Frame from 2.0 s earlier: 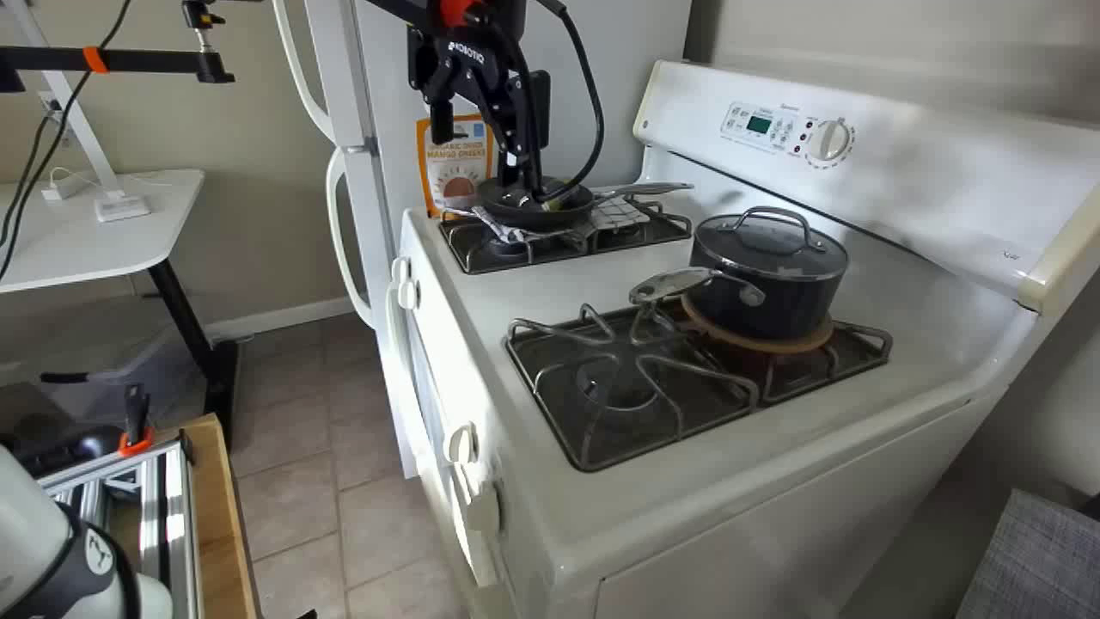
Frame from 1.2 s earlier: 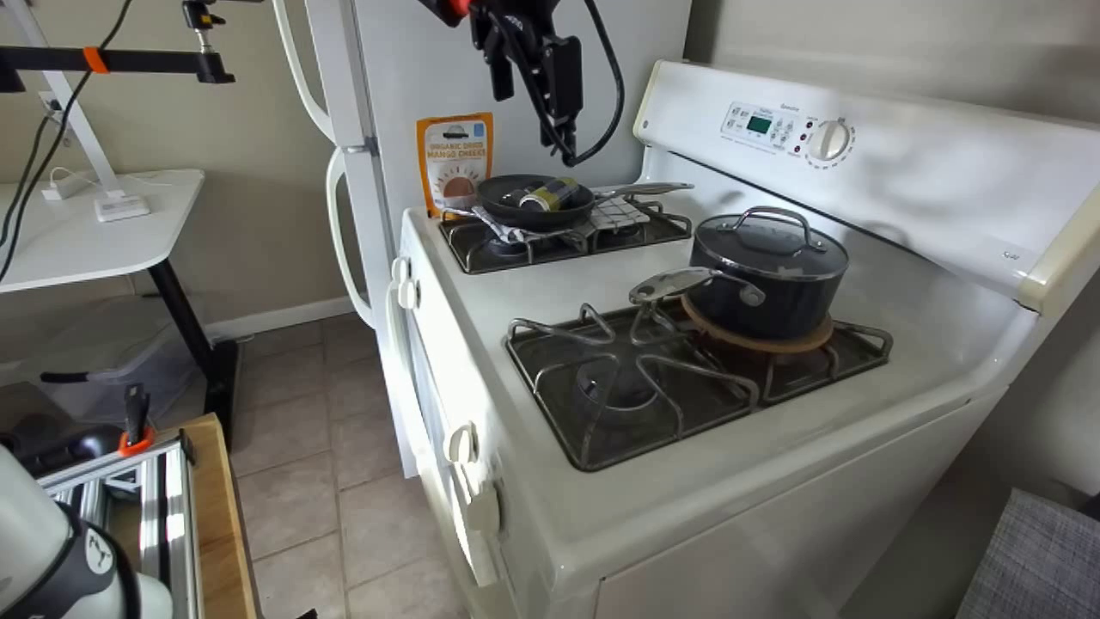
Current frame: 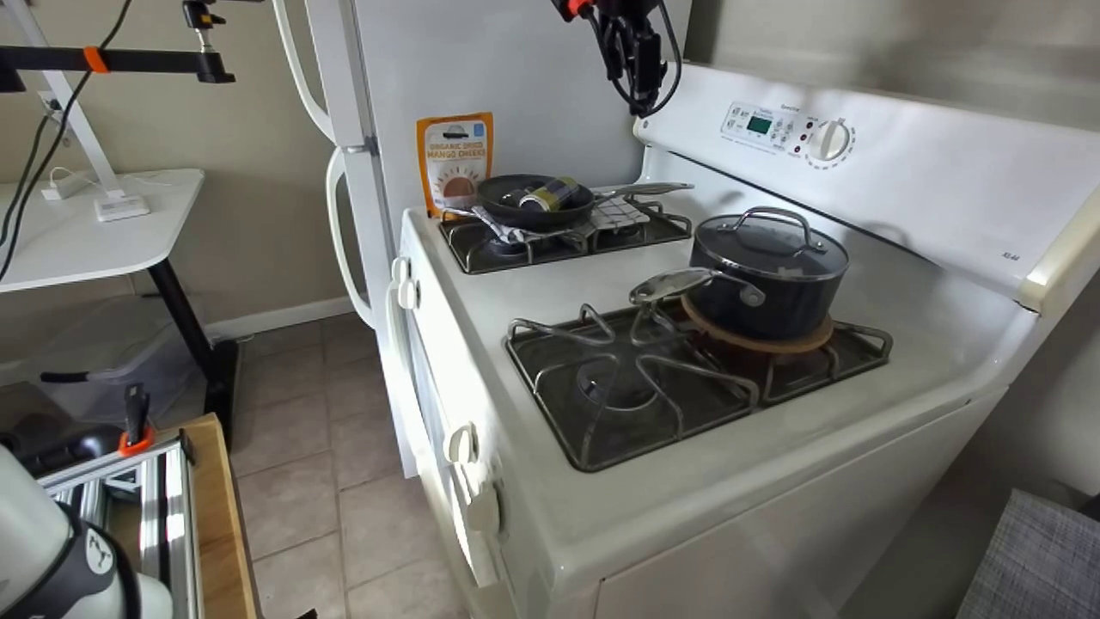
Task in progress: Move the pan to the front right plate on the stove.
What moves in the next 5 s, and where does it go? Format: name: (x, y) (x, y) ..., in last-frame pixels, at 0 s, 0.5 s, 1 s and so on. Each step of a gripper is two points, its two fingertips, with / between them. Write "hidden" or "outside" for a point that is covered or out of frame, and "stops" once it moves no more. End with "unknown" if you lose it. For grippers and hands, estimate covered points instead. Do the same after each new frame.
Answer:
gripper: (639, 113)/(616, 82) (634, 124)/(614, 94) (603, 174)/(593, 147) (608, 196)/(600, 170) (607, 195)/(596, 173) (613, 207)/(601, 185) (606, 219)/(595, 199) (605, 217)/(600, 206) (603, 218)/(603, 217) (596, 208)/(596, 208) (595, 217)/(595, 217)

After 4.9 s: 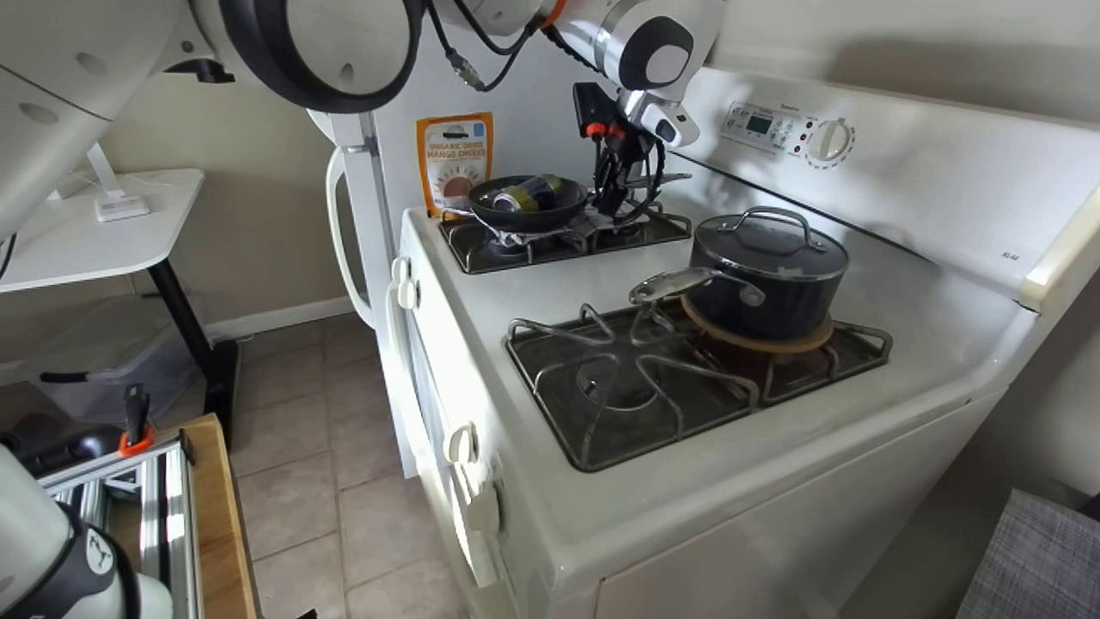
small black frying pan with metal handle: (547, 201) (547, 203) (544, 200) (543, 199) (545, 200) (553, 195) (561, 188) (569, 182) stops
yellow and blue can: (528, 194) (531, 196) (525, 193) (524, 193) (529, 190) (540, 188) (550, 180) stops
gripper: (595, 214)/(595, 214) (596, 218)/(596, 218) (608, 202)/(608, 202) (609, 203)/(609, 203) (610, 205)/(610, 205) (619, 208)/(620, 207) (637, 195)/(637, 194) (613, 193)/(613, 193) (597, 201)/(597, 200) (599, 204)/(599, 204) (605, 209)/(605, 209)

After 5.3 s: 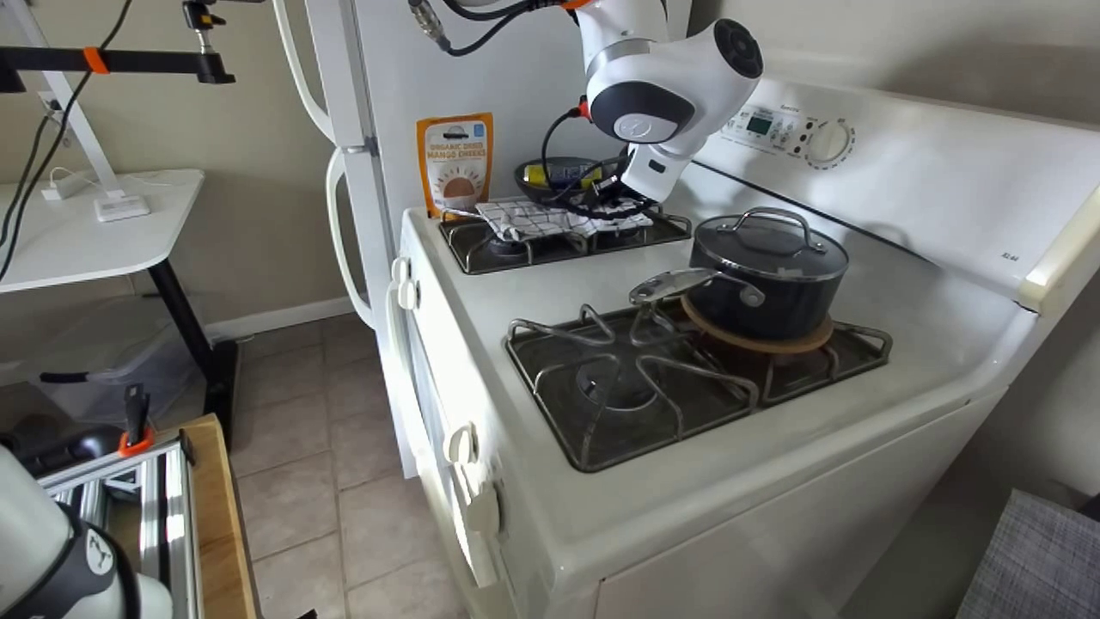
small black frying pan with metal handle: (577, 181) (590, 179) (593, 177) (598, 188) (598, 196) (603, 198) (614, 199) (611, 204) (613, 213) (620, 221) (630, 226)
yellow and blue can: (564, 174) (576, 170) (579, 168) (586, 181) (586, 187) (591, 191) (605, 192) (603, 195) (605, 204) (611, 212) (620, 218)
gripper: (607, 209)/(607, 209) (611, 206)/(611, 206) (613, 202)/(613, 202) (607, 220)/(607, 220) (605, 227)/(605, 227) (607, 230)/(608, 230) (622, 240)/(622, 240) (612, 246)/(612, 246) (603, 256)/(603, 256) (610, 265)/(611, 265) (624, 264)/(624, 264)

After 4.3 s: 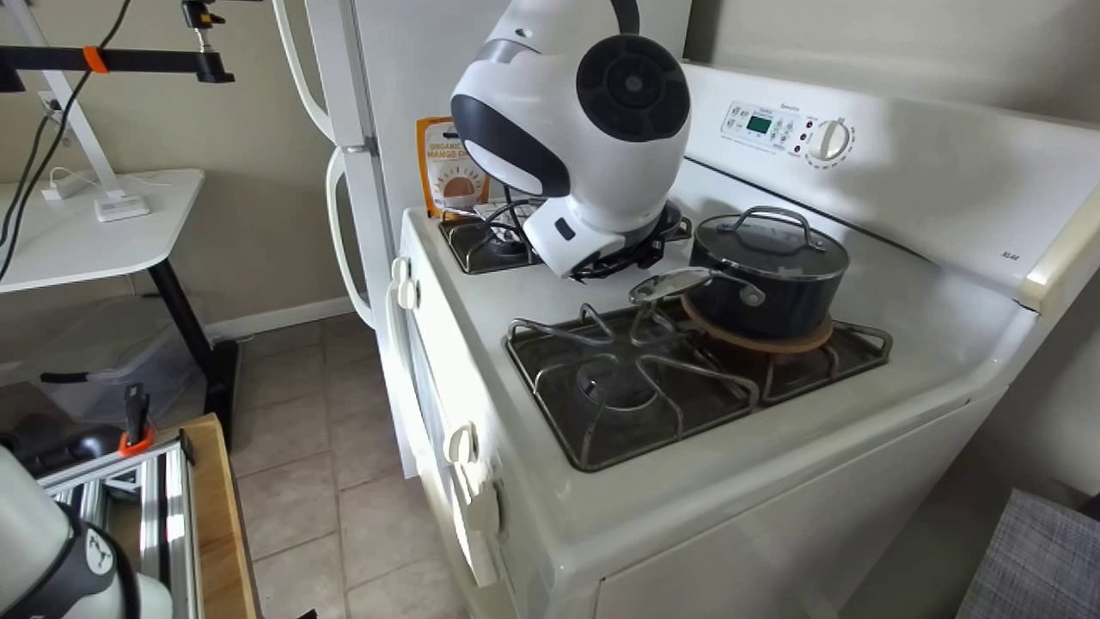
small black frying pan with metal handle: (615, 218) (625, 223) (635, 228) (632, 241) (620, 258) (617, 263) (616, 262) (608, 261) (596, 260) (595, 273) (593, 271)
yellow and blue can: (607, 210) (616, 216) (625, 221) (626, 234) (622, 252) (621, 256) (619, 255) (608, 254) (596, 253) stops
gripper: (603, 264)/(603, 264) (622, 263)/(622, 263) (623, 267)/(623, 267) (608, 291)/(608, 291) (593, 306)/(593, 306) (594, 307)/(595, 307) (594, 306)/(595, 306) (582, 306)/(582, 306) (573, 302)/(573, 302) (572, 313)/(573, 314) (574, 312)/(575, 313)

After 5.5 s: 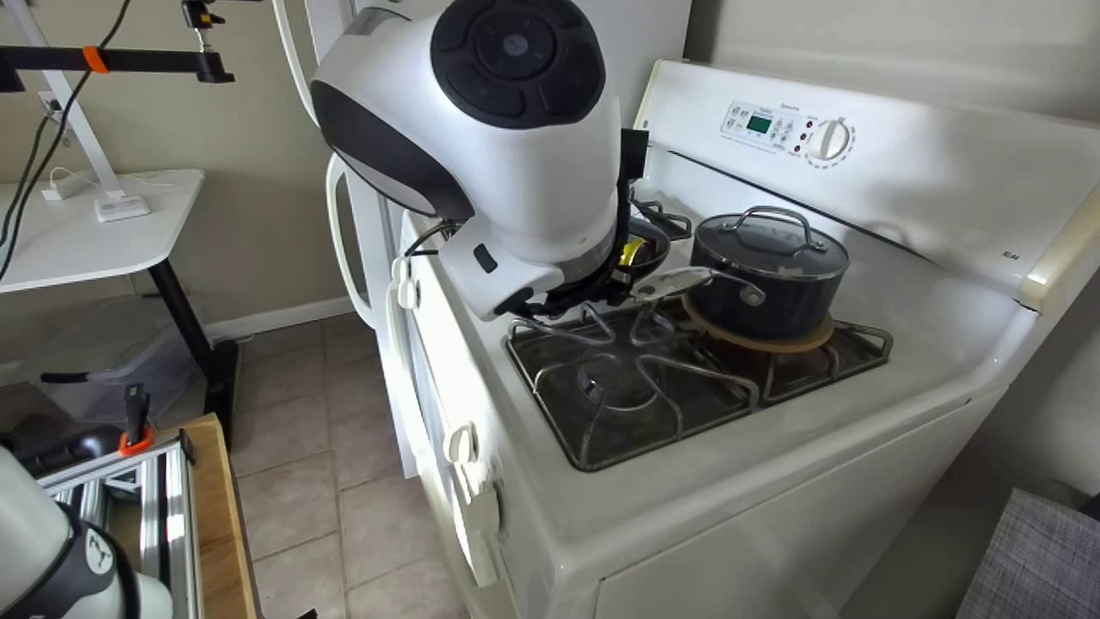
small black frying pan with metal handle: (591, 260) (597, 273) (600, 285) (610, 298) (615, 315) (619, 326) (623, 329) (627, 330) stops
yellow and blue can: (591, 246) (597, 259) (600, 270) (609, 282) (615, 296) (618, 306) (621, 309) (626, 309) stops
gripper: (571, 299)/(571, 299) (568, 323)/(568, 323) (568, 339)/(569, 339) (571, 365)/(572, 365) (578, 379)/(579, 379) (583, 389)/(583, 389) (607, 409)/(607, 409) (638, 418)/(649, 420) (643, 409)/(721, 422) (632, 397)/(741, 413) (602, 364)/(712, 373)

